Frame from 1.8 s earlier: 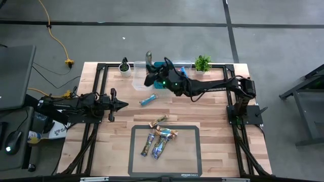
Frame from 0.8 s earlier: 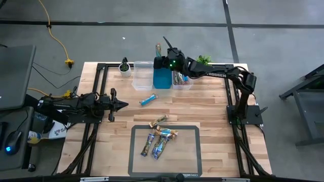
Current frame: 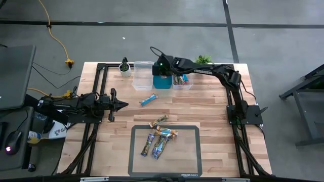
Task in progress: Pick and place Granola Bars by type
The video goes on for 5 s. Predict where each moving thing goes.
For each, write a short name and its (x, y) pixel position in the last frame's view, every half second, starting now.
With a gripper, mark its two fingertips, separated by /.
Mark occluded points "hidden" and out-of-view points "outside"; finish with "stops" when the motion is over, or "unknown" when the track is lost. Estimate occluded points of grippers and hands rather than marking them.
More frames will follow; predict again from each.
right gripper: (161, 73)/(165, 71) (162, 77)/(166, 76) (161, 78)/(165, 76) (159, 78)/(165, 76) (156, 72)/(164, 69) (147, 63)/(152, 59) (143, 65)/(145, 61) (143, 75)/(144, 71) (143, 86)/(143, 81) (144, 96)/(142, 90) (146, 103)/(143, 96)

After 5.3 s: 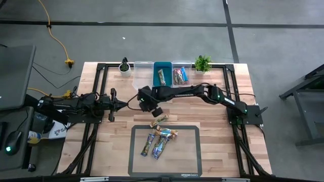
light blue granola bar: hidden hidden hidden hidden hidden hidden hidden hidden (144, 99) (134, 77) (155, 52)
right gripper: (147, 105)/(144, 97) (148, 103)/(144, 96) (149, 102)/(145, 94) (149, 102)/(145, 94) (149, 103)/(145, 95) (149, 103)/(146, 97) (148, 102)/(147, 98) (148, 103)/(147, 99) (145, 101)/(143, 97) (130, 79)/(133, 75) (153, 54)/(157, 51)

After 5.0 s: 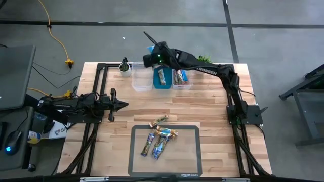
light blue granola bar: (155, 52) (163, 63) (162, 70) (161, 74) (159, 76) stops
right gripper: (153, 54)/(157, 51) (161, 64)/(165, 62) (160, 70)/(164, 69) (159, 74)/(163, 72) (157, 75)/(162, 75) (157, 76)/(161, 75) (156, 76)/(160, 76) (155, 76)/(162, 76) (155, 75)/(162, 74) (155, 68)/(162, 65) (154, 61)/(158, 56)

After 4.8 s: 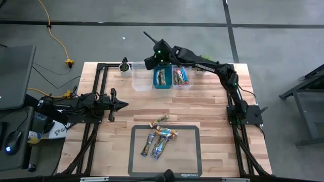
right gripper: (155, 60)/(161, 56) (151, 61)/(154, 55) (148, 77)/(150, 71) (149, 90)/(150, 83) (150, 103)/(150, 95) (152, 113)/(151, 105) (155, 121)/(152, 113) (156, 123)/(153, 115) (158, 124)/(154, 117) stops

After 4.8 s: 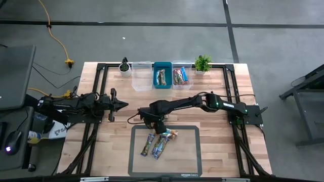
green and gold granola bar: (158, 121) (159, 120) (159, 120) (148, 112) (136, 100) (135, 84) (149, 73) (162, 70) (165, 72) (166, 75) (167, 77)
right gripper: (158, 124)/(155, 118) (158, 123)/(156, 119) (157, 123)/(156, 119) (146, 114)/(145, 110) (131, 102)/(132, 98) (128, 85)/(130, 81) (145, 73)/(148, 70) (160, 69)/(163, 67) (163, 71)/(167, 69) (162, 73)/(168, 71) (161, 69)/(168, 66)

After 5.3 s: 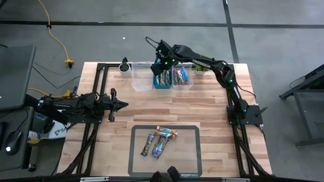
orange granola bar: (167, 131) (167, 131) (167, 131) (167, 131) (167, 131) (167, 131) (167, 131) (167, 131) (168, 129) (165, 125) (155, 119)
right gripper: (159, 63)/(166, 59) (157, 67)/(159, 60) (156, 101)/(156, 93) (155, 128)/(154, 120) (159, 134)/(157, 126) (161, 134)/(159, 126) (162, 134)/(161, 126) (163, 133)/(163, 127) (164, 131)/(164, 126) (160, 126)/(161, 122) (151, 120)/(152, 116)

